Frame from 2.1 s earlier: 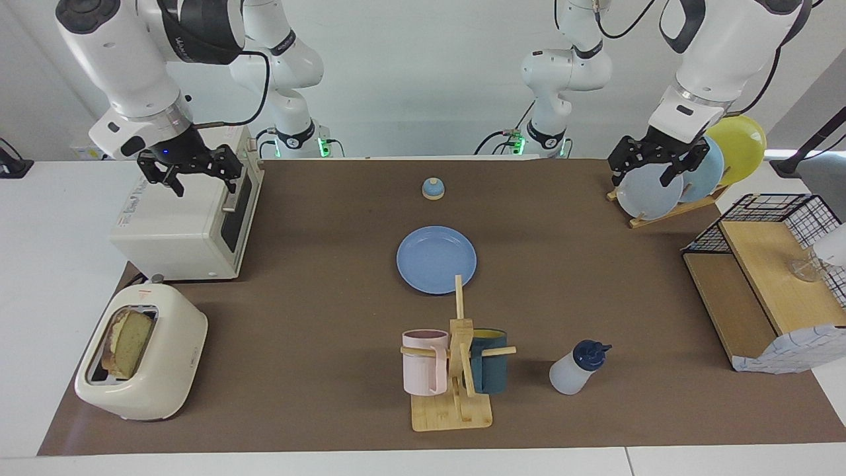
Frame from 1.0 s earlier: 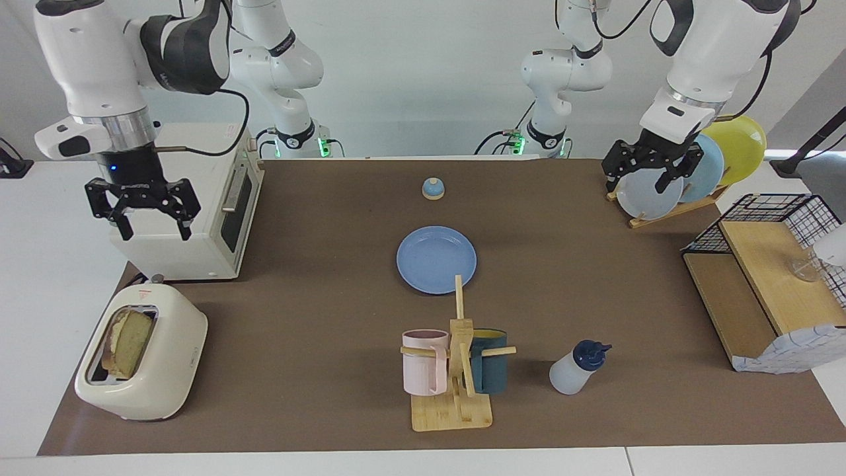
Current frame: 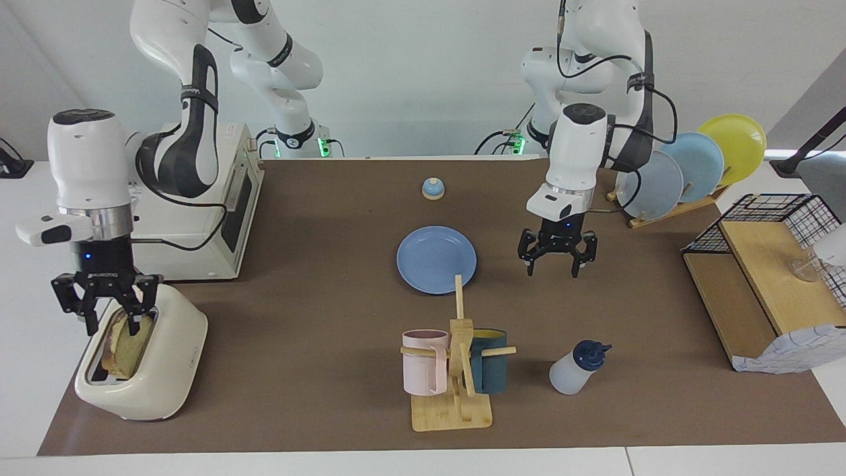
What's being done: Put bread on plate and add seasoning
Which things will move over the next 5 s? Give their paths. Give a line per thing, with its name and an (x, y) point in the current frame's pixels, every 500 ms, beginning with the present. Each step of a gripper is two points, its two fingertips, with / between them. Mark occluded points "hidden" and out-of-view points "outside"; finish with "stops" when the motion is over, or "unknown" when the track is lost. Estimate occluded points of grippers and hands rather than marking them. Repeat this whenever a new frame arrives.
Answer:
slice of bread: (130, 344) (128, 336) (144, 295) (261, 264) (368, 247) (439, 249) (448, 251) (439, 253) (433, 252) (418, 263) (421, 263)
robot's left gripper: (533, 275)/(574, 276) (530, 308)/(568, 308) (544, 327)/(582, 325) (545, 345)/(583, 342) (553, 357)/(592, 353) (563, 365)/(603, 360) (560, 366)/(600, 361) (559, 370)/(599, 366) (558, 371)/(596, 367) (571, 378)/(594, 375) (573, 374)/(593, 373)
robot's right gripper: (93, 333)/(135, 333) (128, 329)/(132, 329) (115, 281)/(120, 281) (278, 248)/(282, 248) (396, 218)/(399, 217) (442, 242)/(445, 241) (441, 243)/(444, 243) (432, 242)/(435, 241) (417, 245)/(419, 245) (388, 254)/(418, 249) (370, 257)/(409, 250)

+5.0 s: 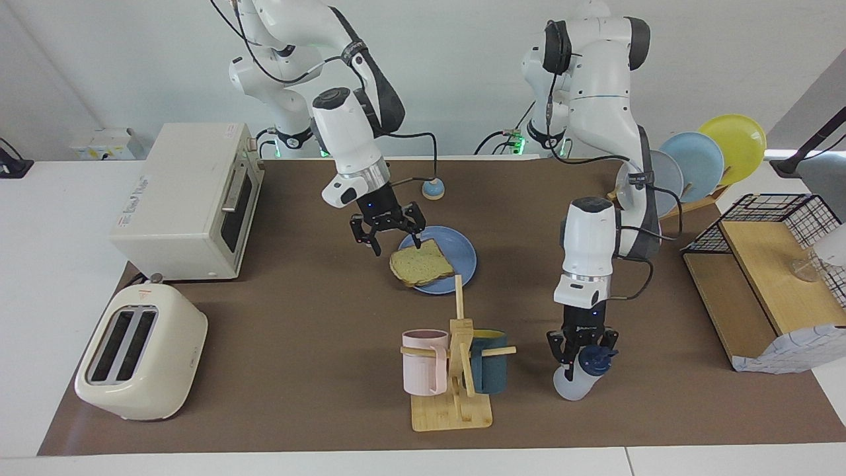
seasoning bottle with blue cap: (582, 372) (554, 277) (514, 190) (492, 166) (490, 160) stops
robot's left gripper: (574, 371)/(594, 371) (544, 279)/(564, 285) (509, 188)/(520, 201) (486, 163)/(494, 176) (487, 159)/(495, 172) stops
robot's right gripper: (364, 258)/(404, 251) (268, 238)/(316, 233) (217, 202)/(266, 201) (200, 193)/(248, 193) (197, 193)/(246, 193) (198, 191)/(247, 191) (199, 191)/(248, 191) (223, 190)/(270, 186) (341, 156)/(381, 141) (445, 141)/(479, 127) (441, 149)/(470, 139)

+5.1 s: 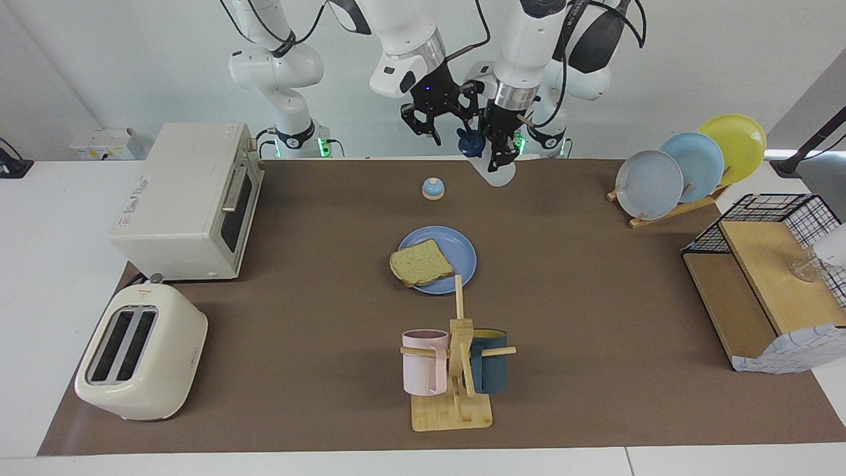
seasoning bottle with blue cap: (489, 159) (489, 159) (489, 159) (489, 159) (489, 159) (488, 158) (487, 158) (496, 163) (509, 181) (499, 199) (488, 215)
robot's left gripper: (484, 156)/(492, 170) (484, 156)/(492, 169) (484, 156)/(492, 169) (484, 156)/(492, 169) (485, 157)/(493, 170) (484, 156)/(492, 169) (483, 155)/(491, 168) (499, 163)/(507, 174) (511, 183)/(516, 195) (492, 205)/(495, 216) (495, 210)/(499, 221)
robot's right gripper: (441, 143)/(469, 134) (440, 137)/(466, 129) (443, 137)/(467, 129) (450, 136)/(468, 130) (460, 133)/(465, 131) (452, 137)/(454, 136) (372, 177)/(404, 171) (190, 228)/(241, 228) (154, 202)/(203, 204) (164, 189)/(213, 189) (168, 189)/(217, 188)

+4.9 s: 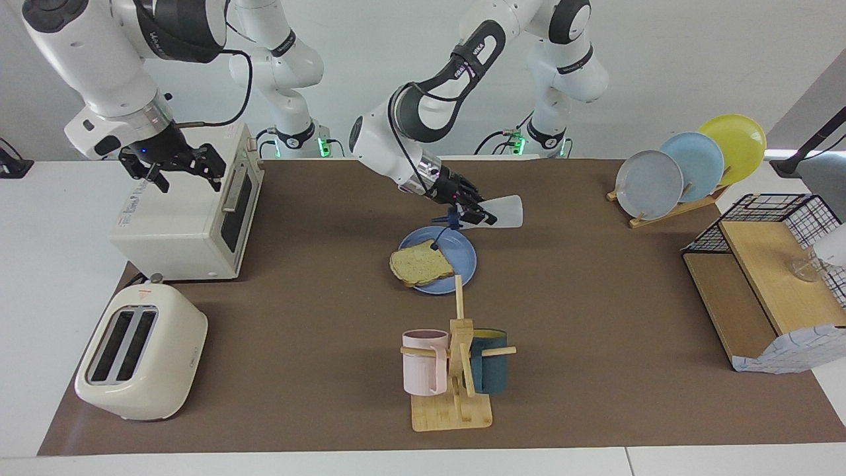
seasoning bottle with blue cap: (486, 213) (494, 226) (481, 232) (470, 244) (463, 242) (474, 250) (481, 255) (495, 247) (544, 265) (566, 297) (567, 319)
robot's left gripper: (492, 210)/(495, 222) (503, 222)/(507, 233) (489, 228)/(490, 239) (491, 252)/(490, 262) (484, 249)/(482, 259) (480, 245)/(478, 255) (489, 255)/(488, 265) (499, 245)/(502, 255) (549, 258)/(568, 264) (553, 308)/(575, 310) (556, 324)/(577, 327)

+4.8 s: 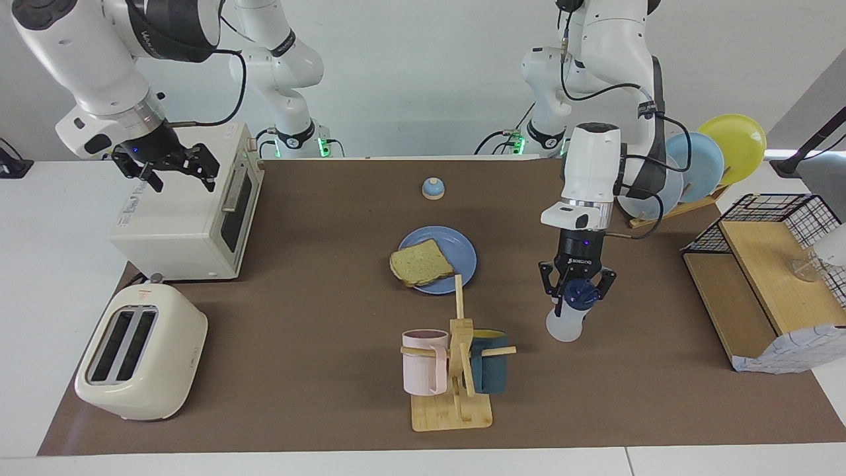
seasoning bottle with blue cap: (570, 311) (563, 328) (555, 336) stops
robot's left gripper: (561, 315)/(583, 317) (552, 334)/(573, 337) (542, 342)/(561, 345) (542, 342)/(562, 346) (537, 336)/(578, 343) (540, 315)/(581, 322) (502, 256)/(542, 262) (525, 215)/(570, 219) (627, 183)/(676, 191) (638, 177)/(687, 185) (640, 155)/(689, 158)

